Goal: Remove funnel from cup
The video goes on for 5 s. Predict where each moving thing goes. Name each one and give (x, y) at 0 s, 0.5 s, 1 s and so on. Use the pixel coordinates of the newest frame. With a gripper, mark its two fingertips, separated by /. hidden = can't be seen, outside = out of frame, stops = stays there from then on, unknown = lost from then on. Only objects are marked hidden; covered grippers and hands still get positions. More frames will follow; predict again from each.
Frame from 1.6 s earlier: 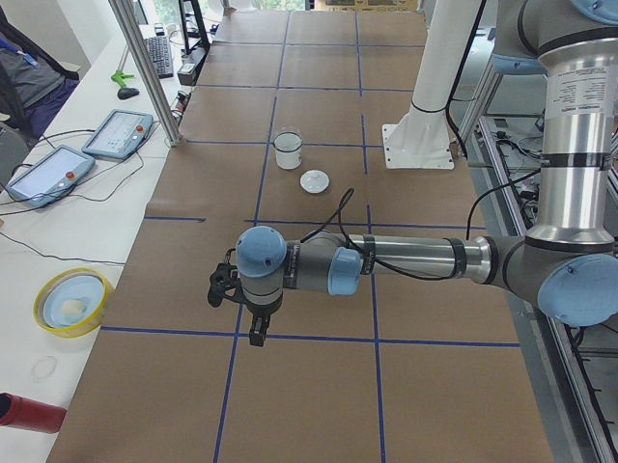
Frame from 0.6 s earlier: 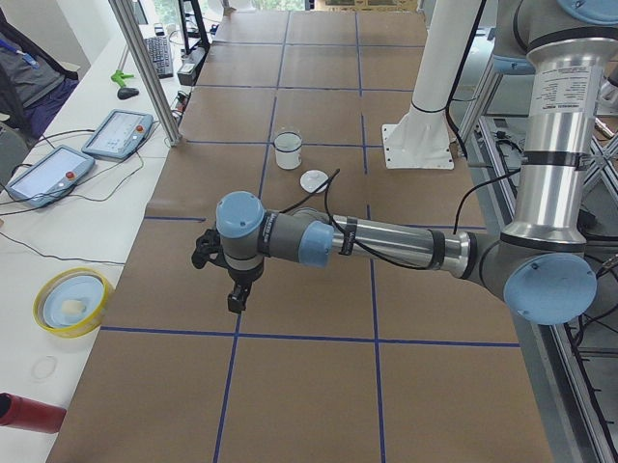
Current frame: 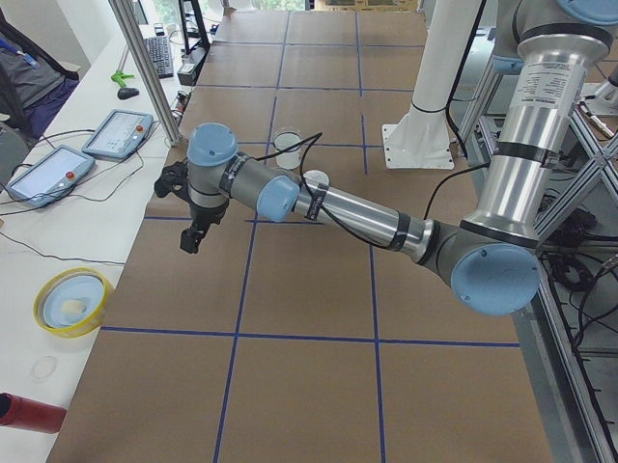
clear glass funnel: (288, 138) (288, 138) (288, 138) (288, 138) (288, 138) (288, 138) (287, 136) (286, 133) (278, 120) (268, 105) (243, 128)
robot's left gripper: (189, 234)/(209, 207) (218, 160)/(224, 137) (259, 124)/(257, 105) (276, 128)/(271, 113) (285, 135)/(280, 121) (284, 134)/(283, 130) (283, 132)/(283, 131) (282, 127)/(282, 127) (282, 109)/(282, 108) (261, 93)/(260, 92) (224, 108)/(224, 107)

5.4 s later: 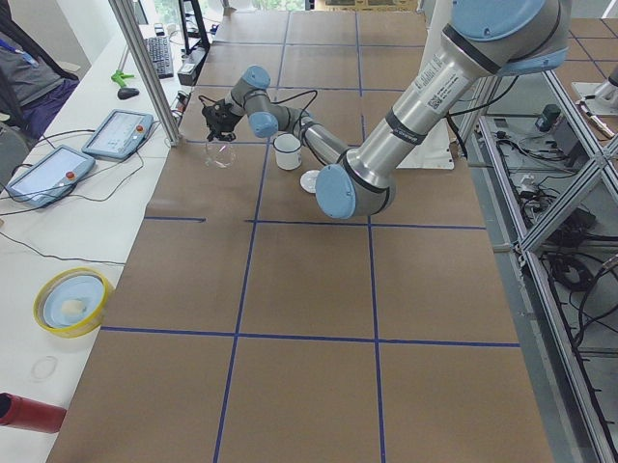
clear glass funnel: (220, 153) (222, 160) (223, 166) (224, 172) stops
robot's left gripper: (210, 140)/(210, 139) (210, 155)/(210, 154) (214, 157)/(214, 157) (218, 159)/(217, 158) (230, 155)/(220, 136) (265, 141)/(260, 121) (291, 143)/(289, 125) (303, 174)/(302, 156) (303, 184)/(303, 167) (307, 183)/(307, 166) (313, 183)/(313, 168)

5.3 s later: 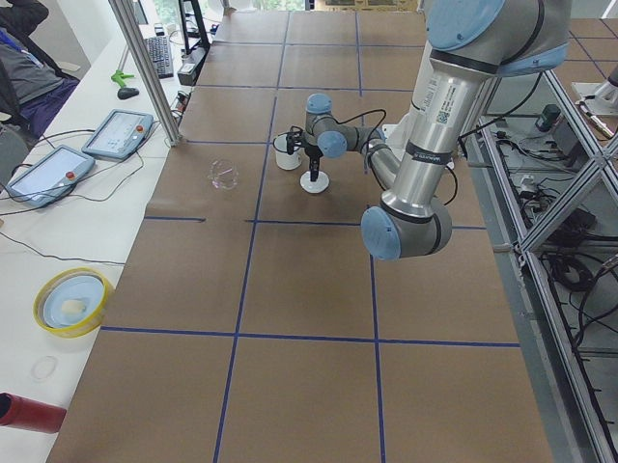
white round lid: (314, 181) (314, 181) (314, 181) (308, 166) (300, 144) (290, 131) (281, 129) (283, 133) (285, 136) stops
robot's left gripper: (313, 181)/(313, 169) (313, 183)/(313, 172) (313, 181)/(313, 173) (317, 171)/(316, 165) (312, 143)/(311, 137) (287, 127)/(286, 121) (278, 128)/(277, 122) (278, 132)/(277, 126) (284, 134)/(283, 129) (288, 137)/(287, 131) (289, 138)/(288, 132)

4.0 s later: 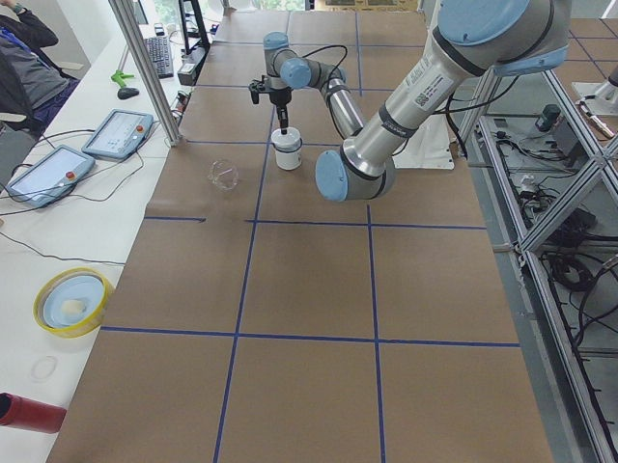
robot's left gripper: (284, 134)/(283, 129) (288, 137)/(287, 131) (289, 138)/(288, 132) (290, 136)/(289, 131) (290, 137)/(288, 131) (289, 137)/(288, 132) (287, 136)/(285, 130) (285, 138)/(283, 133) (284, 138)/(282, 129) (273, 136)/(274, 118) (232, 180)/(244, 161)

